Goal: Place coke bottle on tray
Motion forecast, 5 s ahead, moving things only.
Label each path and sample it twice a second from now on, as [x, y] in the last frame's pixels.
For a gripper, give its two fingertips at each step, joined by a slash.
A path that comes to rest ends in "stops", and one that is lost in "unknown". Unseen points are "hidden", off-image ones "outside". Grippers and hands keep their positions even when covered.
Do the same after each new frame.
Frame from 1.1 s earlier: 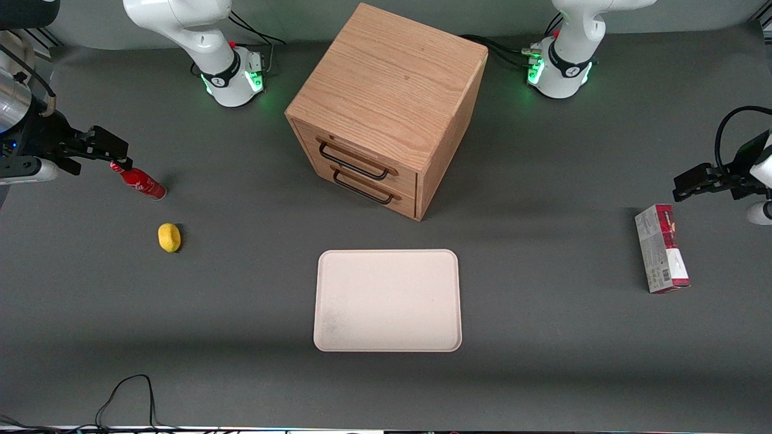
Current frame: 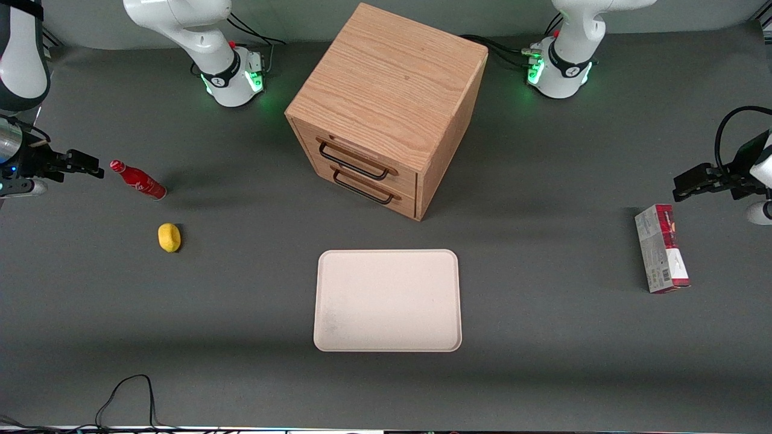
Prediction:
red coke bottle: [140, 181] [140, 181] [140, 181] [140, 181] [140, 181] [135, 188] [125, 204] [118, 219] [153, 229] [248, 261] [317, 297]
gripper: [65, 179]/[101, 175] [88, 179]/[119, 174] [106, 180]/[136, 175] [110, 178]/[140, 173] [114, 177]/[142, 172] [123, 175]/[135, 173] [91, 180]/[105, 180] [90, 214]/[105, 215] [115, 218]/[133, 220] [231, 253]/[249, 256] [297, 291]/[313, 293]

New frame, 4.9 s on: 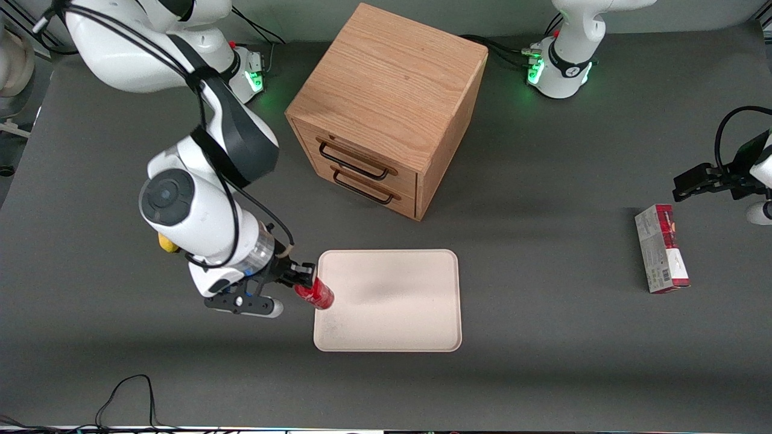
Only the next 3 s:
red coke bottle: [314, 291] [326, 319] [329, 320] [330, 318] stops
gripper: [293, 283]/[310, 285] [310, 315]/[325, 316] [312, 314]/[328, 315] [292, 319]/[329, 321] [225, 283]/[267, 285] [110, 203]/[154, 204] [80, 163]/[124, 160]

